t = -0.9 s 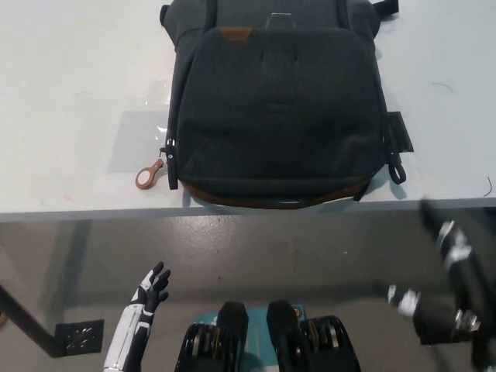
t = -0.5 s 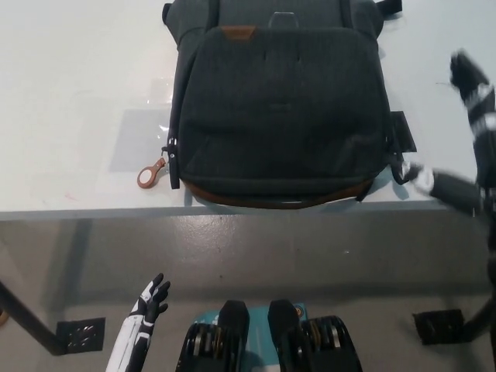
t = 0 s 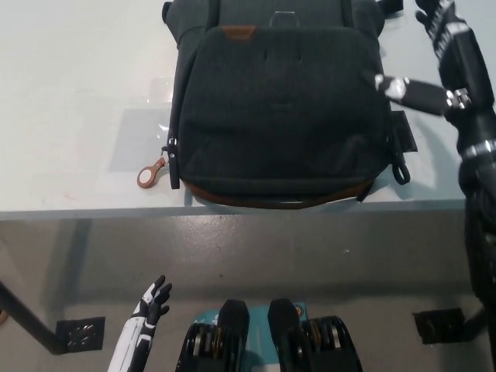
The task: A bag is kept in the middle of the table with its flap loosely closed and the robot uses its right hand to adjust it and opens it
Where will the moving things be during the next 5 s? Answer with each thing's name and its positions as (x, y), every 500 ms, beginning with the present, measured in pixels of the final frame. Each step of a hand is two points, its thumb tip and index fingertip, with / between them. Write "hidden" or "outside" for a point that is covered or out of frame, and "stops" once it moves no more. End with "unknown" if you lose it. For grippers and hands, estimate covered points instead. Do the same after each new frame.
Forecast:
dark grey backpack with flap: (281, 102) (281, 102) (280, 102) (279, 103) (278, 104) (281, 104) (285, 103) (279, 121) (278, 161) stops
left robot hand: (168, 308)/(164, 276) (171, 311)/(167, 279) (175, 311)/(171, 280) (177, 309)/(174, 277) (179, 301)/(176, 270) (181, 295)/(178, 264) (181, 295)/(178, 263) (180, 282)/(178, 252) (183, 268)/(180, 237) (184, 255)/(182, 224) (182, 253)/(180, 222)
right robot hand: (363, 76)/(422, 0) (353, 43)/(390, 0) (332, 55)/(362, 1) (319, 74)/(345, 6) (337, 61)/(338, 21) (355, 54)/(341, 30) (376, 105)/(365, 80) (355, 203)/(332, 169) (331, 348)/(325, 275) (353, 366)/(359, 303) (372, 337)/(411, 259)

